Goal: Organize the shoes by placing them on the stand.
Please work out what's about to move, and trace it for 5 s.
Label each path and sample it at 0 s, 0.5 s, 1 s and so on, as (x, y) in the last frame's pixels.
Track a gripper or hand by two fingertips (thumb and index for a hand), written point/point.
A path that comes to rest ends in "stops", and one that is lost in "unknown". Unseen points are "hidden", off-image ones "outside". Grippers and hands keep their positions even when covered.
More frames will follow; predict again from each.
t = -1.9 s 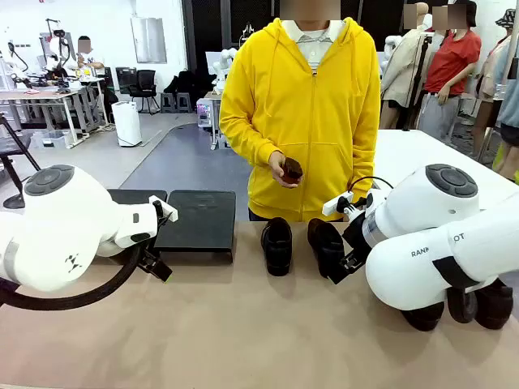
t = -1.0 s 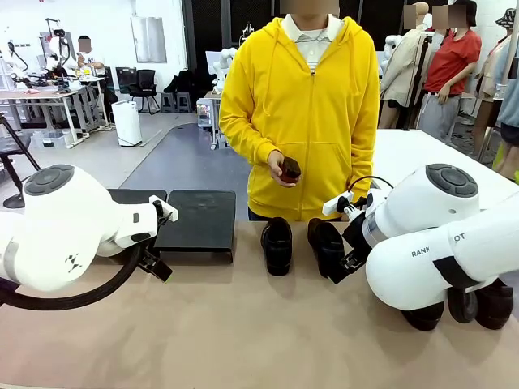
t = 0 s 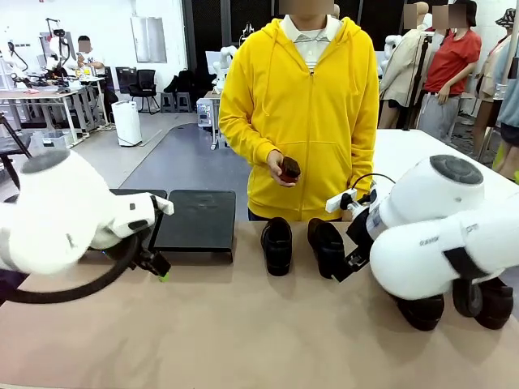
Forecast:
black leather shoe: (410, 288) (410, 288) (410, 288) (410, 288) (407, 281) (392, 249) (377, 217) (340, 179) (317, 178) stops
brown shoe brush: (289, 169) (291, 170) (291, 171) (290, 171) (286, 170) (284, 171) (281, 171) (275, 171) (272, 169) (294, 145) (290, 141)
hand on the left: (281, 173)/(294, 185) (281, 174)/(296, 186) (282, 176)/(296, 187) (280, 176)/(294, 187) (276, 174)/(289, 186) (273, 175)/(286, 186) (270, 175)/(283, 186) (264, 176)/(277, 187) (263, 174)/(276, 185) (302, 139)/(298, 151) (295, 134)/(296, 145)
hand on the right: (345, 222)/(349, 232) (345, 222)/(349, 232) (344, 217)/(345, 226) (361, 205)/(355, 219) (406, 218)/(403, 236) (397, 205)/(398, 227) (388, 192)/(394, 218) (352, 165)/(359, 194) (328, 166)/(335, 193) stops
robot's left gripper: (163, 277)/(135, 264) (92, 208)/(58, 212) outside (6, 198)/outside stops
robot's right gripper: (364, 259)/(337, 278) (451, 214)/(419, 222) outside outside outside outside (513, 191)/(467, 191) outside outside (476, 205)/(429, 199) (391, 217)/(345, 210)

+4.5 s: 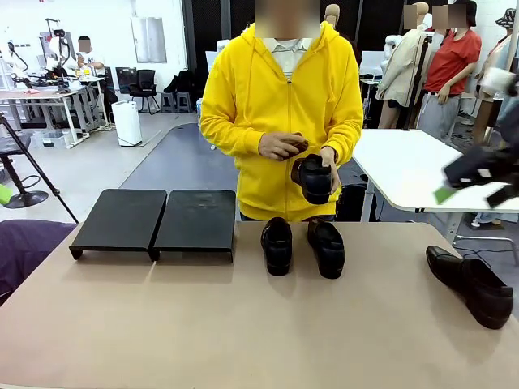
black leather shoe: (313, 178) (314, 177) (315, 175) (317, 173) (319, 173) (351, 192) (392, 241) (407, 278) (410, 291) stops
brown shoe brush: (294, 145) (290, 141) (286, 138) (283, 135) (284, 138) (291, 142) (297, 146) (295, 149) (293, 147) (292, 145) (291, 142)
hand on the left: (302, 139)/(298, 151) (295, 134)/(296, 145) (289, 130)/(294, 139) (284, 127)/(293, 135) (283, 129)/(293, 139) (291, 133)/(300, 144) (297, 137)/(306, 150) (295, 139)/(303, 153) (294, 139)/(302, 152) (293, 136)/(302, 148) (292, 133)/(302, 144)
hand on the right: (325, 165)/(332, 192) (326, 164)/(333, 191) (328, 162)/(334, 189) (329, 160)/(335, 188) (331, 160)/(337, 187) (365, 179)/(374, 208) (410, 230)/(424, 257) (427, 271)/(440, 291) (407, 267)/(417, 282) (368, 239)/(377, 251) (328, 210)/(336, 219)
robot's right gripper: (476, 205)/(429, 199) (391, 217)/(345, 210) (458, 223)/(404, 216) outside/(491, 241) (438, 235)/(386, 230) (460, 232)/(407, 226) outside outside outside (469, 213)/(417, 197) (338, 218)/(292, 209)

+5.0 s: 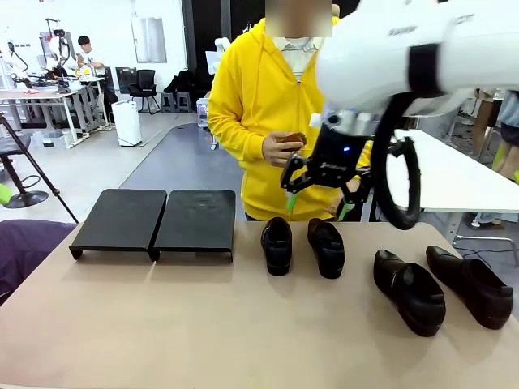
black leather shoe: (277, 246) (277, 246) (277, 246) (277, 246) (277, 246) (277, 246) (275, 246) (274, 246) (284, 230) (306, 247) (277, 272)
brown shoe brush: (291, 142) (290, 141) (289, 140) (288, 139) (292, 139) (296, 140) (303, 141) (310, 141) (309, 141) (308, 142) hidden
hand on the left: (292, 133)/(302, 144) (291, 132)/(301, 143) (290, 131)/(299, 142) (289, 130)/(298, 141) (294, 131)/(302, 142) (298, 132)/(306, 143) (304, 132)/(312, 143) (311, 133)/(319, 143) (310, 132)/(319, 143) (312, 132)/(323, 145) (313, 136)/(323, 149)
hand on the right: (328, 210)/(336, 219) (330, 214)/(337, 223) (332, 218)/(339, 227) (334, 222)/(341, 232) (339, 221)/(345, 231) (344, 221)/(349, 231) (352, 217)/(355, 227) (362, 213)/(362, 221) (410, 203)/(408, 216) (459, 204)/(457, 221) (477, 227)/(482, 246)
robot's right gripper: (338, 218)/(292, 209) (333, 220)/(287, 211) (323, 234)/(286, 227) (311, 238)/(278, 232) (309, 244)/(278, 239) (305, 249)/(277, 244) (295, 250)/(282, 248) (289, 249)/(287, 249) (296, 232)/(295, 231) (337, 250)/(335, 249) (337, 259)/(334, 259)

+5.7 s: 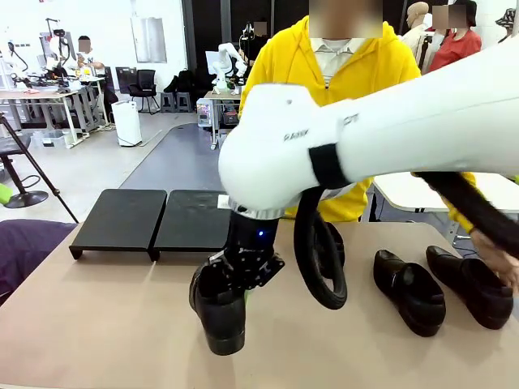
black leather shoe: (218, 307) (221, 316) (221, 322) (219, 325) stops
black leather shoe: (473, 286) (473, 286) (473, 286) (469, 277) (460, 251) (452, 226) (410, 190) hidden hidden hidden (332, 162)
brown shoe brush: hidden hidden (308, 151) (305, 149) (302, 147) (299, 144) (293, 140) hidden hidden hidden (289, 135)
hand on the left: (314, 143)/(323, 156) (312, 143)/(321, 156) (310, 140)/(318, 155) (307, 139)/(315, 152) (304, 137)/(312, 150) (301, 135)/(309, 147) (296, 133)/(304, 144) (291, 130)/(300, 141) (288, 128)/(298, 138) stops
hand on the right: (489, 267)/(507, 287) (491, 279)/(508, 288) (494, 280)/(508, 292) (487, 268)/(504, 280) (481, 242)/(495, 252) (476, 217)/(487, 224) (429, 176)/(442, 196) (375, 158)/(385, 182) (347, 151)/(356, 175) (340, 147)/(353, 175) (339, 144)/(354, 176)
robot's right gripper: (241, 306)/(239, 306) (242, 322)/(240, 322) (238, 328)/(236, 328) (236, 335)/(233, 335) (240, 332)/(221, 330) (252, 313)/(210, 307) (307, 292)/(264, 297) (291, 296)/(247, 304) (261, 290)/(217, 301) (377, 297)/(334, 299) outside/(486, 283)

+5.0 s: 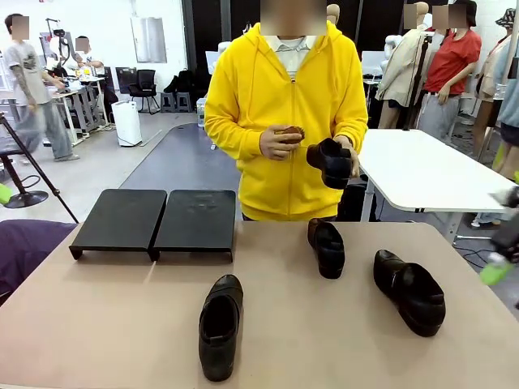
brown shoe brush: (289, 135) (299, 136) (308, 137) (313, 137) stops
hand on the left: (289, 126)/(301, 136) (306, 127)/(311, 137) (323, 128)/(321, 138) (330, 130)/(326, 137) (331, 130)/(328, 135) (331, 127)/(329, 132) stops
robot's left gripper: (6, 197)/outside (6, 197)/outside (6, 197)/outside (8, 198)/outside (203, 275)/(161, 277) (280, 324)/(235, 323) (276, 328)/(231, 327) (269, 324)/(225, 325) (262, 328)/(221, 330) (254, 327)/(232, 329) (237, 328)/(235, 328)
robot's right gripper: outside/(486, 283) outside/(516, 262) outside/(508, 269) stops

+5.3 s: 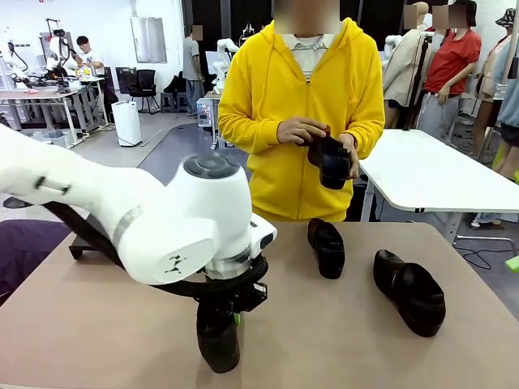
black leather shoe: (217, 320) (192, 300) (190, 297) (88, 237) (50, 231) (46, 229) (80, 204) (96, 201) (96, 206) (98, 209) (100, 211)
robot's left gripper: (235, 319)/(234, 319) (208, 285)/(206, 285) (208, 293)/(206, 293) (113, 239)/(111, 239) (52, 230)/(51, 230) (53, 226)/(51, 226) (78, 204)/(77, 204) (106, 199)/(105, 199) (100, 204)/(99, 204) (102, 204)/(100, 204) (109, 202)/(93, 200)

